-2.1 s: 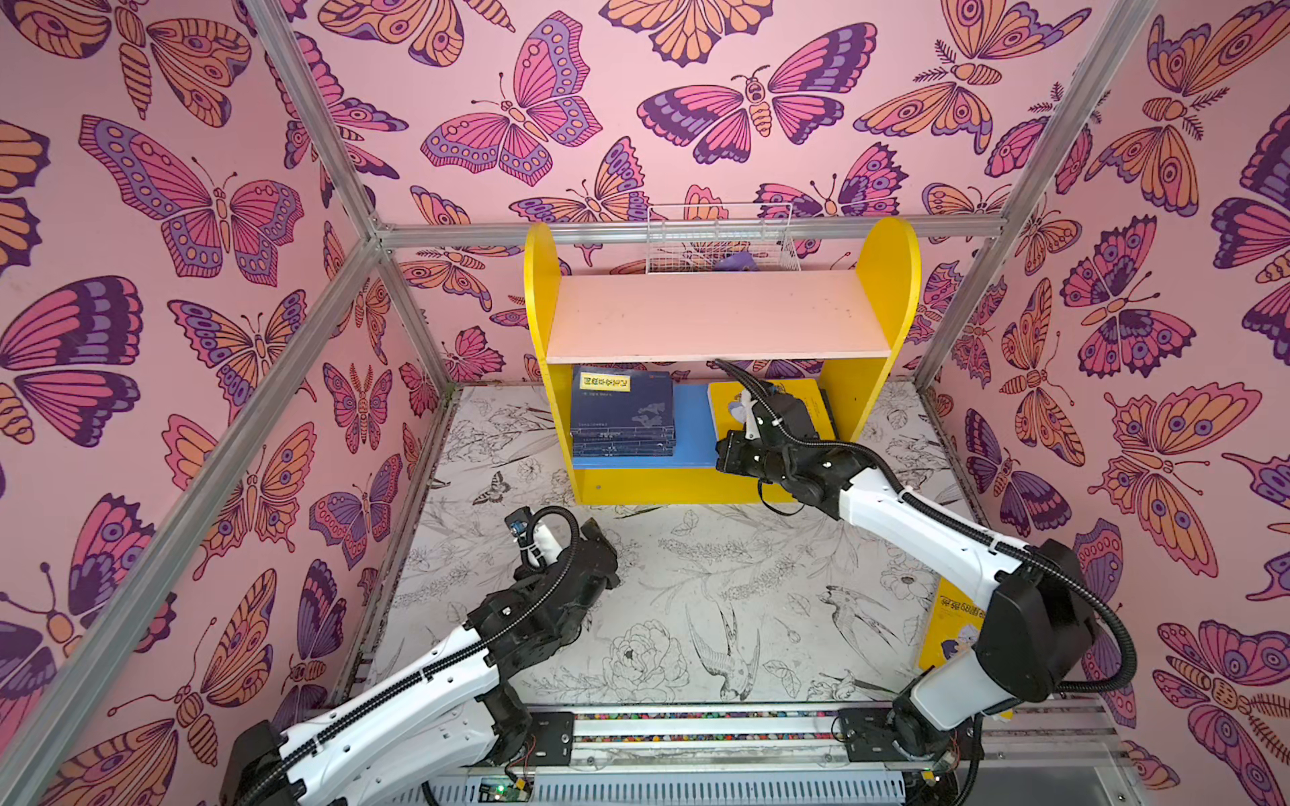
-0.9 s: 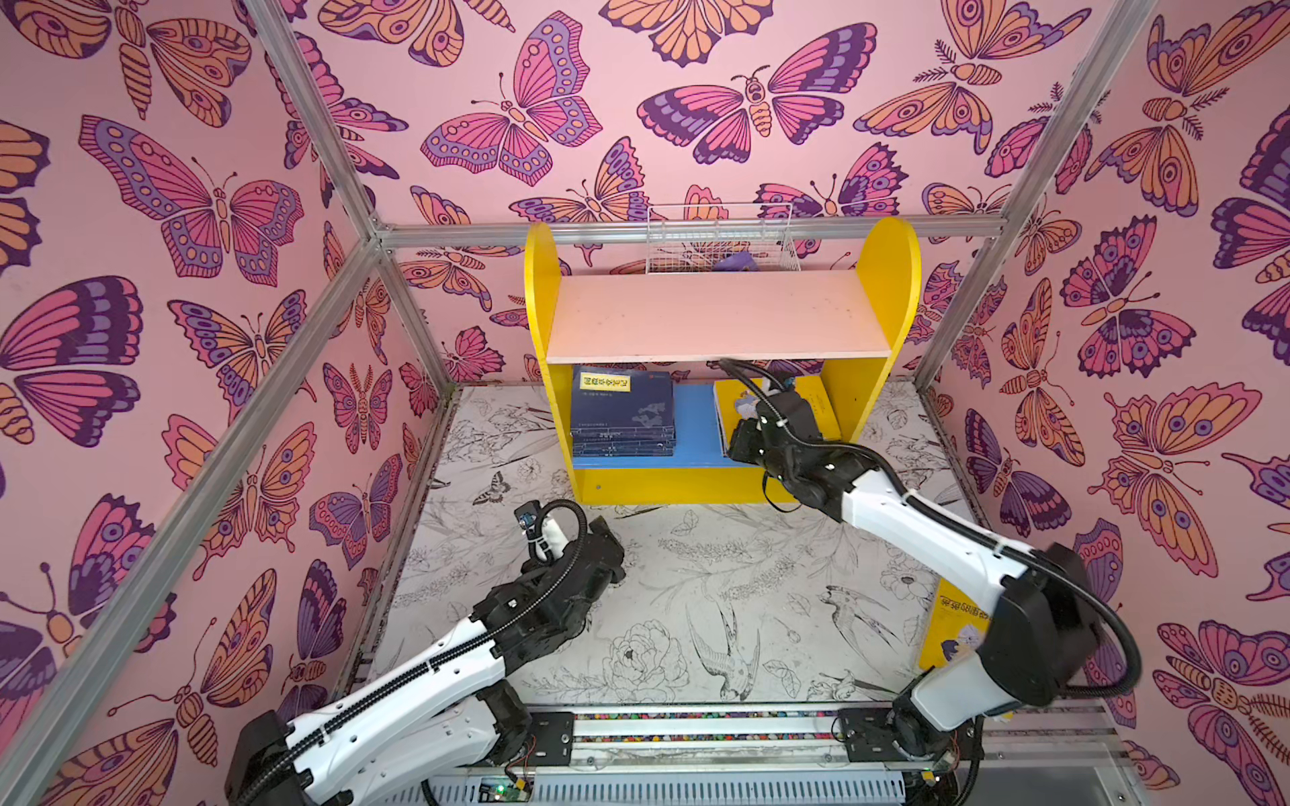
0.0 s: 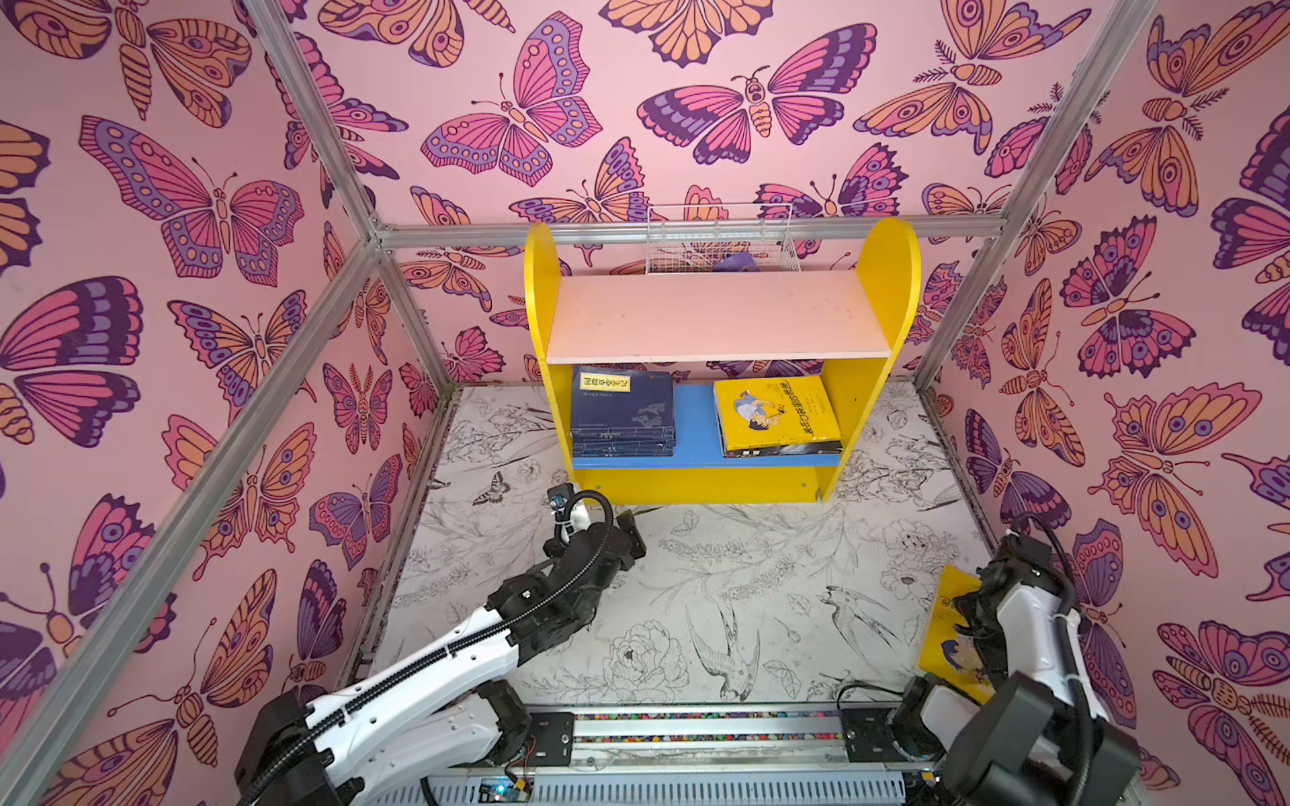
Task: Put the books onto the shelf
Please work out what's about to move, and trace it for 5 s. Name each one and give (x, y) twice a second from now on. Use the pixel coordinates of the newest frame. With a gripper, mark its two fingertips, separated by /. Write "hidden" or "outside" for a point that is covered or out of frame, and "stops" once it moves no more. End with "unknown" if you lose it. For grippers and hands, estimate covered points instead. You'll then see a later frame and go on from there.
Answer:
yellow cartoon book: (974, 637) (967, 629) (939, 621) (873, 625) (851, 633) (843, 625) (810, 590) (790, 561) (796, 563) (787, 570) (780, 574)
left gripper: (550, 548)/(633, 520) (538, 548)/(621, 516) (562, 542)/(645, 518) (738, 572)/(748, 540) (762, 613)/(778, 586) (778, 611)/(796, 586) (778, 587)/(795, 563) (768, 568)/(784, 545) (754, 601)/(770, 577) (749, 606)/(765, 583) (747, 596)/(761, 572)
right gripper: (960, 604)/(984, 661) (1014, 613)/(1028, 649) (953, 560)/(988, 625) (867, 538)/(907, 600) (838, 558)/(899, 615) (858, 588)/(902, 656) (820, 572)/(868, 634) (796, 543)/(845, 594) (805, 525)/(855, 564) (784, 548)/(831, 575) (774, 555)/(817, 578)

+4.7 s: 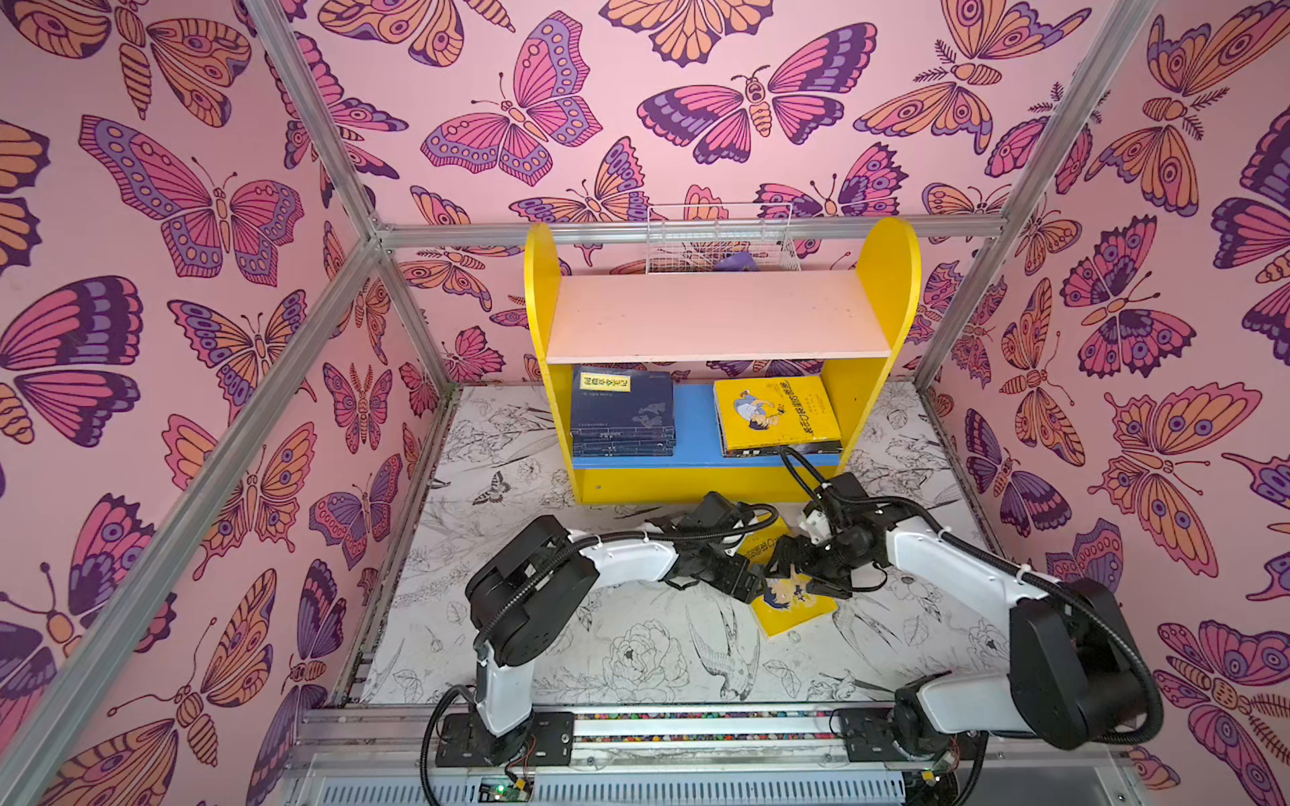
yellow cartoon book: (780, 574) (780, 574) (754, 590) (748, 584) (747, 584) (746, 538) (752, 437) (782, 395) (783, 399) (776, 409) (776, 409)
left gripper: (750, 600)/(766, 578) (746, 592)/(758, 568) (734, 584)/(748, 560) (730, 588)/(744, 562) (720, 590)/(732, 565) (703, 581)/(717, 554) (681, 564)/(699, 532) (679, 572)/(699, 540) stops
right gripper: (768, 568)/(812, 590) (778, 546)/(820, 570) (764, 564)/(804, 586) (762, 556)/(786, 570) (763, 557)/(782, 568) (768, 517)/(781, 527) (781, 427)/(788, 441) (808, 393)/(810, 411) (802, 399)/(804, 417) (796, 407)/(798, 426) (795, 428)/(800, 441)

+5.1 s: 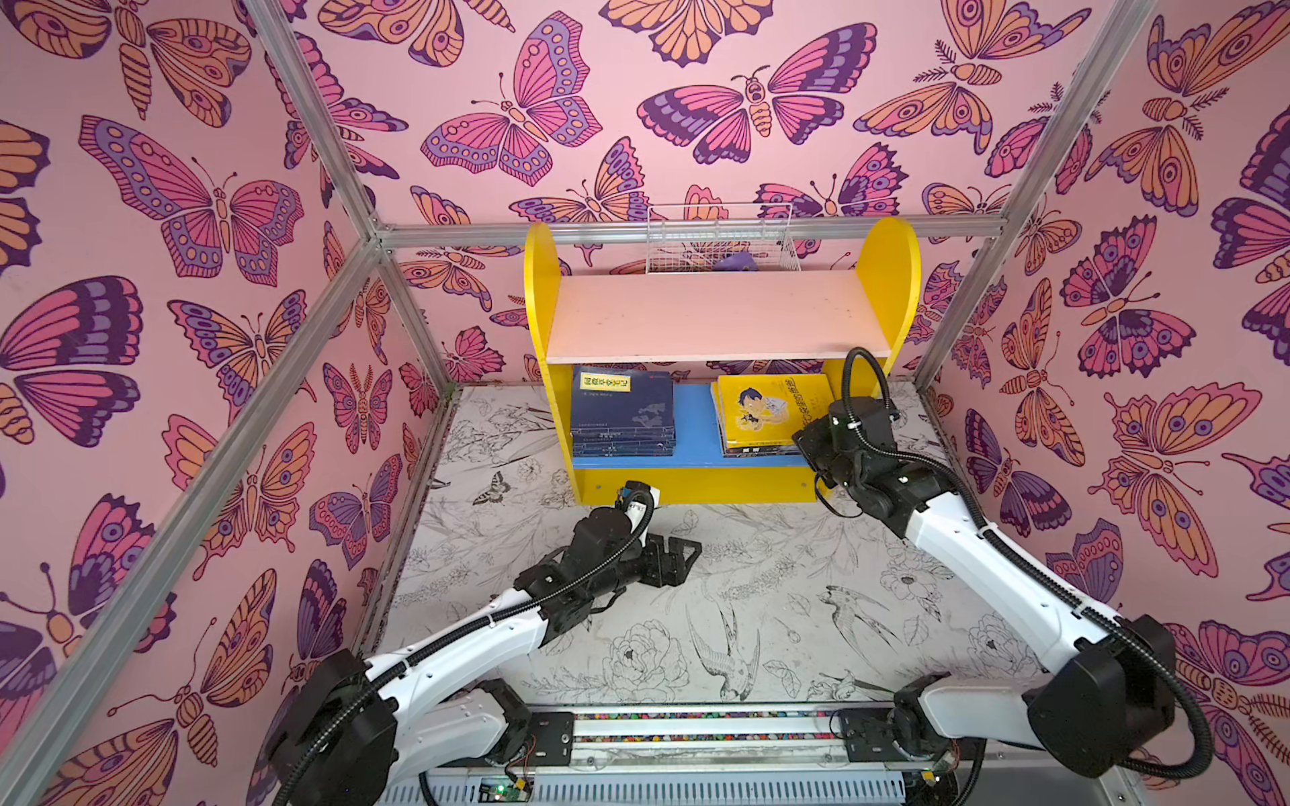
left gripper: (685, 574)/(703, 544) (670, 568)/(680, 536) (662, 569)/(670, 537) (661, 572)/(669, 540) (664, 571)/(672, 539) (665, 570)/(673, 538) (665, 570)/(673, 538) (665, 570)/(673, 538) (665, 570)/(673, 538) (525, 564)/(591, 535) (469, 540)/(551, 521)
right gripper: (794, 433)/(800, 445) (771, 447)/(777, 457) (769, 445)/(775, 456) (772, 440)/(778, 452) (773, 437)/(779, 449) (774, 437)/(780, 449) (774, 439)/(780, 451) (774, 438)/(780, 450) (776, 432)/(782, 445) (835, 473)/(848, 462) (861, 508)/(874, 486)

